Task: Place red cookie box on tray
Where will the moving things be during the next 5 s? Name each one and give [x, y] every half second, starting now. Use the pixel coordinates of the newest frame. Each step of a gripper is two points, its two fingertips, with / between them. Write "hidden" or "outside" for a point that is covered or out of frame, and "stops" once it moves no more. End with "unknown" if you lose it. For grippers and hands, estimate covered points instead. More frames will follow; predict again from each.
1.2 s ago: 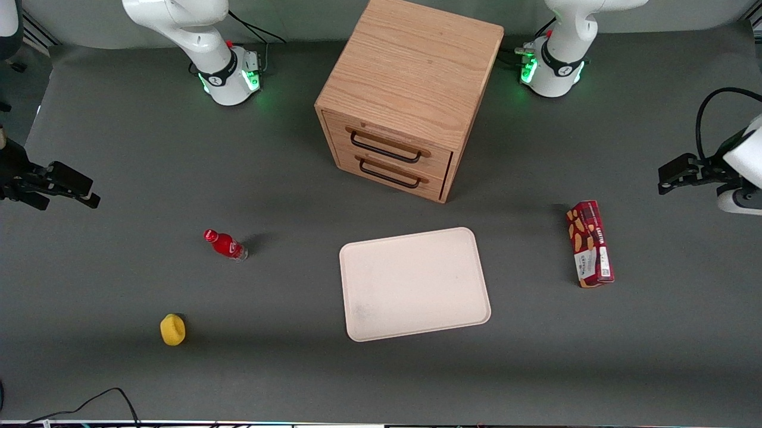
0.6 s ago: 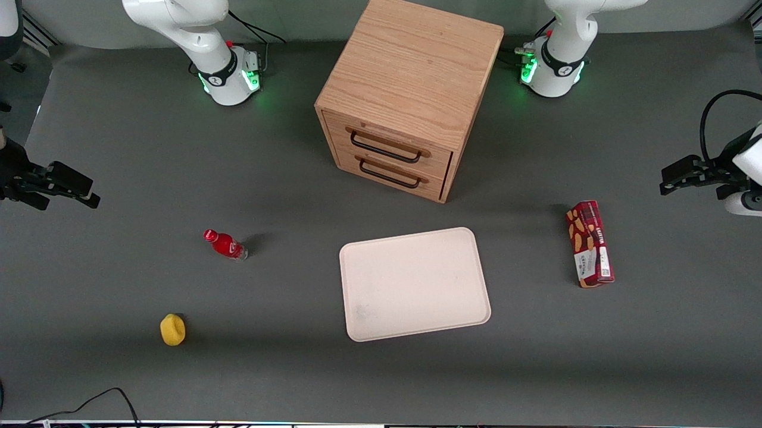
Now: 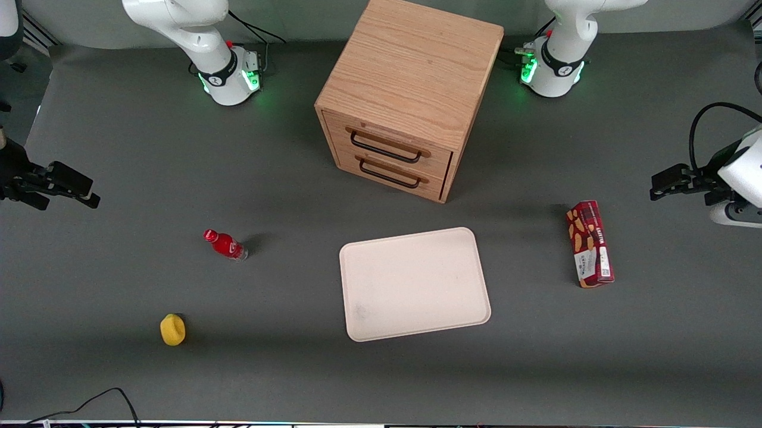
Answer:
red cookie box: [589, 244] [589, 244] [589, 244] [589, 244] [590, 244] [589, 246] [576, 251] [535, 261] [488, 264] [470, 266] [467, 266]
gripper: [653, 196]/[704, 200] [632, 214]/[678, 219] [611, 247]/[651, 249] [595, 255]/[631, 255] [592, 250]/[619, 249] [598, 250]/[601, 250] [591, 257]/[594, 257] [544, 269]/[546, 269] [488, 271]/[490, 271] [472, 273]/[475, 273] [466, 275]/[482, 273]

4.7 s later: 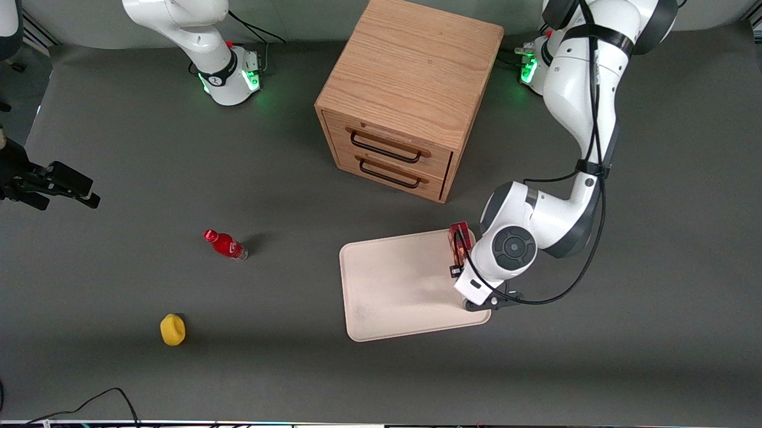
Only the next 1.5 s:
gripper: [470, 272]/[472, 272] [466, 277]/[491, 273] [533, 266]/[574, 258] [619, 236]/[666, 232]

